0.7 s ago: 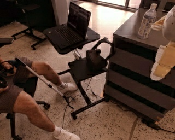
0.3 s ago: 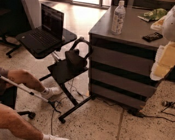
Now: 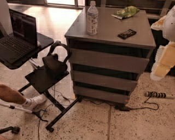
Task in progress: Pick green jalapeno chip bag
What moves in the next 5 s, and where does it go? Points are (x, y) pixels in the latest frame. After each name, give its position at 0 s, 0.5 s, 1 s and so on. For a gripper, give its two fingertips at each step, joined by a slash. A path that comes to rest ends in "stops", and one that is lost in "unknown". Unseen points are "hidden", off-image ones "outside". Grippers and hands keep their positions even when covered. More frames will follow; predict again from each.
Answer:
green jalapeno chip bag: (126, 13) (97, 11) (87, 13) (87, 17) (67, 19) (88, 20) (110, 23) (111, 24) (99, 27) (100, 33) (101, 35)

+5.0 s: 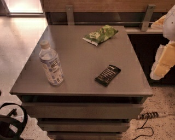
robot gripper with yellow fingers: (155, 78)/(151, 27) (135, 57)/(137, 14) (117, 42)/(123, 7) (102, 33)/(110, 6) (96, 34)/(104, 10) (96, 38)/(104, 15) (94, 42)/(102, 20) (92, 44)/(100, 25) (92, 44)/(98, 30) (93, 42)/(97, 33) (95, 40)/(97, 36)

